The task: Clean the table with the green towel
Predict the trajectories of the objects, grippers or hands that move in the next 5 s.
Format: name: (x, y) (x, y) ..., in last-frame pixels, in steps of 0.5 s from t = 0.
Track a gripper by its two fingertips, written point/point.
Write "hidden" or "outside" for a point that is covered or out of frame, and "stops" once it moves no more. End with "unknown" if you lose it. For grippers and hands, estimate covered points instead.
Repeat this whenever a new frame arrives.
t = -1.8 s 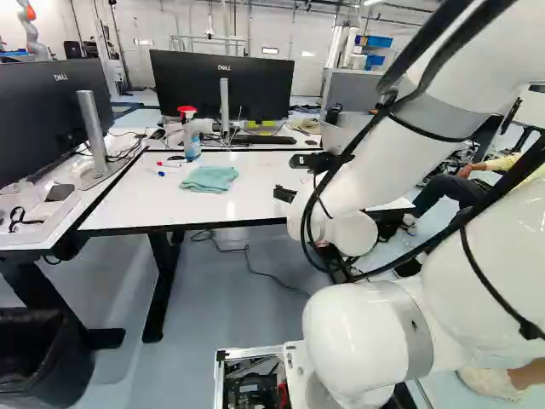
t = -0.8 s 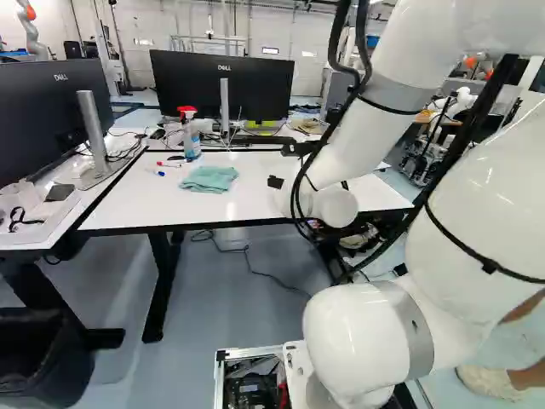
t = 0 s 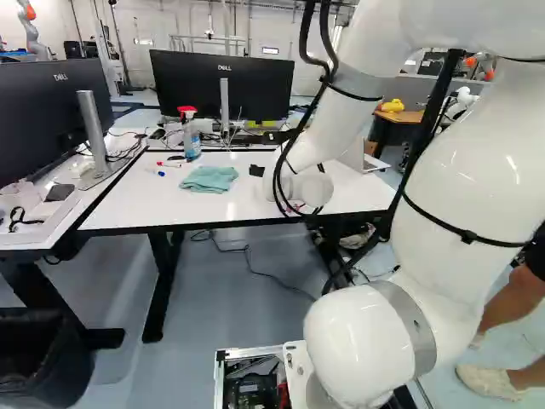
robot's right gripper: (255, 168)/(288, 165) (242, 155)/(275, 153) (230, 151)/(262, 148) (217, 152)/(249, 148) (205, 157)/(237, 152) (202, 165)/(233, 160) (205, 172)/(235, 166) (207, 173)/(236, 167) stops

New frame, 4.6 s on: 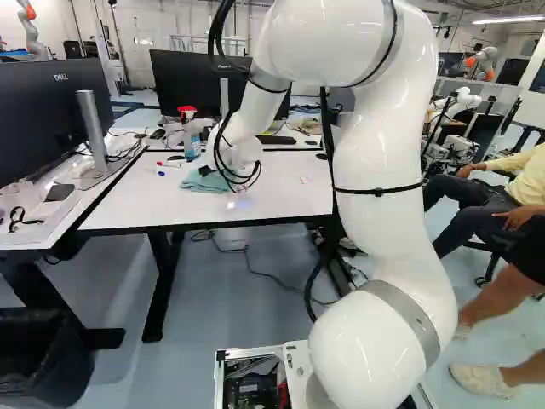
green towel: (209, 179) (209, 177) (209, 176) (210, 175) (211, 171) (219, 161) (230, 151) (241, 148) (249, 150) (256, 153) (257, 156)
robot's right gripper: (205, 174)/(235, 169) (210, 173)/(230, 170) (218, 172)/(221, 172) (218, 168)/(221, 167) (218, 159)/(221, 159) (225, 150)/(227, 150) (236, 139)/(239, 139) (248, 138)/(250, 138) (255, 138)/(257, 138) (261, 144)/(263, 144) (263, 151)/(265, 151)

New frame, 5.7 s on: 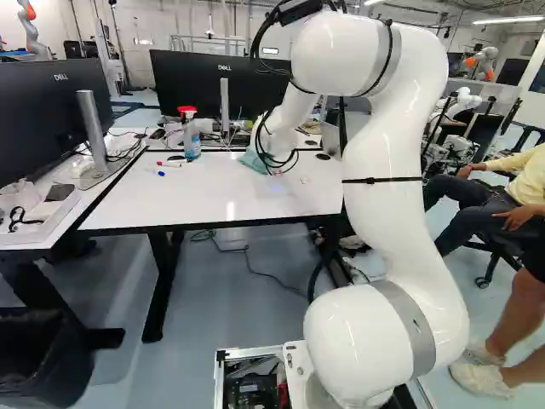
robot's right gripper: (262, 156)/(265, 156) (263, 161)/(265, 161) (263, 163)/(265, 163) (263, 163)/(265, 163) (262, 159)/(265, 159) (271, 159)/(273, 159) (272, 163)/(274, 163) (263, 163)/(265, 163) (258, 160)/(260, 160) (265, 158)/(267, 158) (273, 159)/(275, 159)

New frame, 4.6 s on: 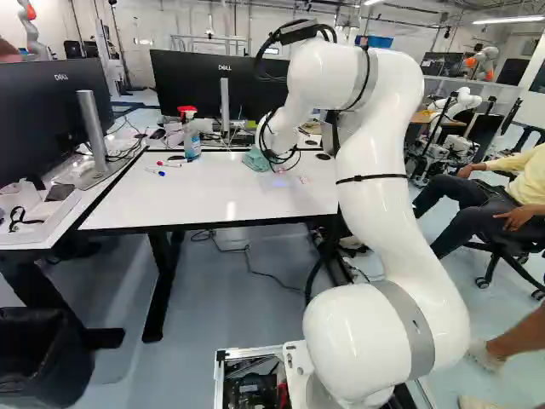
green towel: (261, 158) (266, 160) (262, 162) (254, 161) (251, 160) (248, 159) (242, 160) (241, 161) (246, 163) (257, 165) (267, 165)
robot's right gripper: (267, 158)/(269, 158) (273, 160)/(275, 160) (267, 163)/(269, 163) (258, 162)/(260, 162) (257, 160)/(259, 159) (252, 154)/(254, 153) (245, 153)/(248, 153) (244, 154)/(246, 153) (250, 156)/(253, 156) (262, 156)/(264, 156) (273, 157)/(276, 157)

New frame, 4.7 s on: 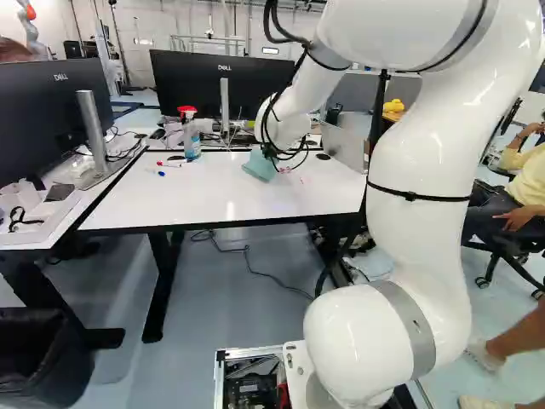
green towel: (261, 165) (271, 165) (274, 167) (278, 168) (280, 169) (280, 170) (280, 170) (280, 170) (280, 170) (283, 169) (291, 169)
robot's right gripper: (266, 157)/(268, 157) (277, 157)/(280, 157) (288, 158)/(290, 158) (287, 164)/(289, 165) (287, 166)/(289, 166) (287, 169)/(289, 169) (287, 170)/(289, 170) (287, 171)/(290, 171) (287, 173)/(290, 173) (288, 172)/(291, 172) (298, 171)/(301, 171)

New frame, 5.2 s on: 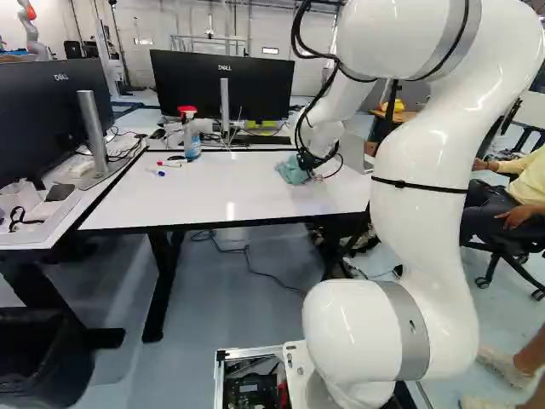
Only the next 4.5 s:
green towel: (295, 170) (298, 174) (292, 176) (285, 174) (282, 172) (288, 171) (292, 173) (290, 176) (281, 176) (275, 175)
robot's right gripper: (303, 171)/(305, 172) (306, 177)/(309, 177) (299, 179)/(302, 180) (288, 177)/(291, 177) (288, 172)/(290, 172) (297, 171)/(300, 171) (305, 175)/(307, 175) (299, 178)/(301, 178) (287, 177)/(290, 178) (280, 174)/(283, 174)

